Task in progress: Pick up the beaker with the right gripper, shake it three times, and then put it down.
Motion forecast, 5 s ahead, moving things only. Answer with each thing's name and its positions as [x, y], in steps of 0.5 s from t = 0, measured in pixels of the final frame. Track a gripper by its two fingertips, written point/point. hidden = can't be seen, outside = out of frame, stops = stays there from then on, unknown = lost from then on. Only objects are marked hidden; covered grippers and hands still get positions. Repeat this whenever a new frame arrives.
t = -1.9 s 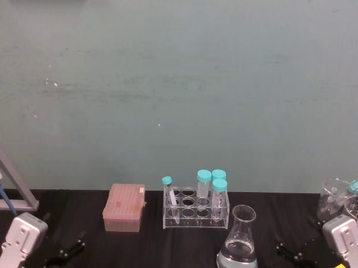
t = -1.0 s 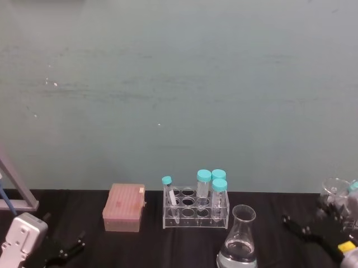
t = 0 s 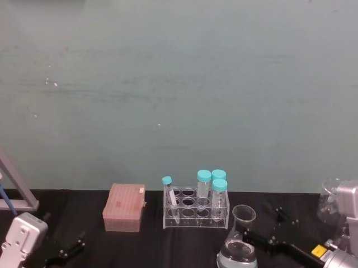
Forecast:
robot's right gripper: [238, 226]/[263, 209] [237, 238]/[262, 222] [231, 235]/[258, 221] [227, 233]/[255, 221] [224, 231]/[252, 219] [224, 231]/[252, 219] [224, 229]/[252, 217] [224, 228]/[252, 216] [224, 225]/[252, 214] [224, 226]/[251, 214] [229, 223]/[246, 216]

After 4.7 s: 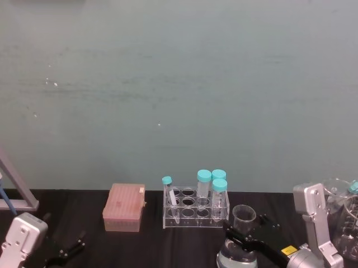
glass conical flask with clear liquid: [238, 242] [242, 240] [245, 237] [248, 234] [251, 230] [256, 228] [282, 220] [302, 207] [288, 212] [276, 222] [274, 224]
robot's right gripper: [225, 225]/[249, 215] [231, 222]/[244, 217] [235, 219]/[248, 213] [246, 202]/[260, 195] [256, 196]/[265, 200] [267, 191]/[272, 199] [270, 204]/[283, 194] [284, 199]/[293, 185] [279, 186]/[293, 179] [267, 199]/[281, 194] [266, 201]/[279, 196]

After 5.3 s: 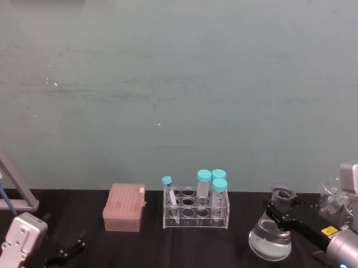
glass conical flask with clear liquid: [273, 226] [263, 227] [250, 224] [274, 214] [299, 203] [308, 198] [290, 209] [278, 218] [276, 221] [274, 223] [258, 214]
robot's right gripper: [266, 201]/[279, 196] [263, 197]/[275, 197] [261, 191]/[266, 199] [269, 187]/[277, 190] [287, 189]/[300, 179] [291, 185]/[302, 171] [278, 189]/[291, 180] [268, 196]/[281, 192] [268, 197]/[280, 193] [268, 197]/[280, 193] [266, 181]/[271, 190]

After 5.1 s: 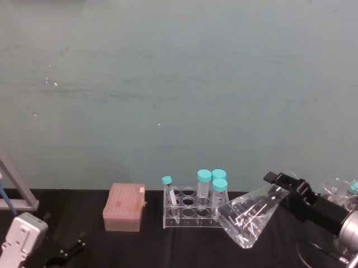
glass conical flask with clear liquid: [255, 212] [255, 217] [273, 219] [287, 217] [294, 210] [294, 210] [278, 218] [272, 224] [271, 226] [270, 227] [265, 231]
robot's right gripper: [267, 178]/[270, 189] [265, 182]/[270, 191] [270, 190]/[282, 188] [276, 196]/[288, 186] [276, 197]/[288, 185] [276, 201]/[287, 188] [271, 192]/[284, 187] [265, 198]/[277, 194] [264, 200]/[276, 196] [264, 201]/[276, 196] [258, 205]/[271, 201]

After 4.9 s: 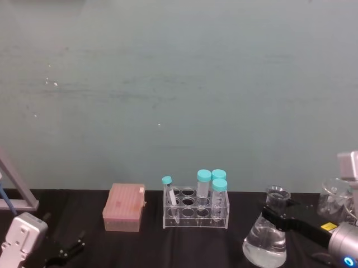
glass conical flask with clear liquid: [267, 230] [257, 234] [251, 236] [248, 238] [247, 239] [244, 240] [242, 241] stops
robot's right gripper: [260, 205]/[273, 200] [249, 210]/[262, 204] [240, 212]/[252, 207] [238, 215]/[250, 210] [236, 217]/[248, 212] [234, 220]/[246, 214] [231, 220]/[243, 214] [229, 221]/[242, 215] [230, 220]/[242, 215] [227, 222]/[245, 213] [223, 224]/[249, 212]

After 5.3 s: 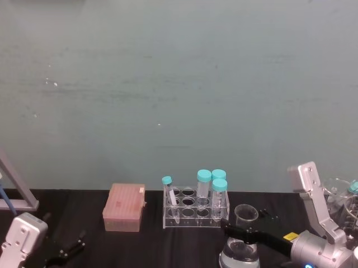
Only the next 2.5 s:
robot's right gripper: [223, 224]/[249, 212] [232, 221]/[259, 209] [237, 206]/[263, 195] [267, 179]/[297, 171] [282, 186]/[313, 184] [282, 186]/[313, 184]

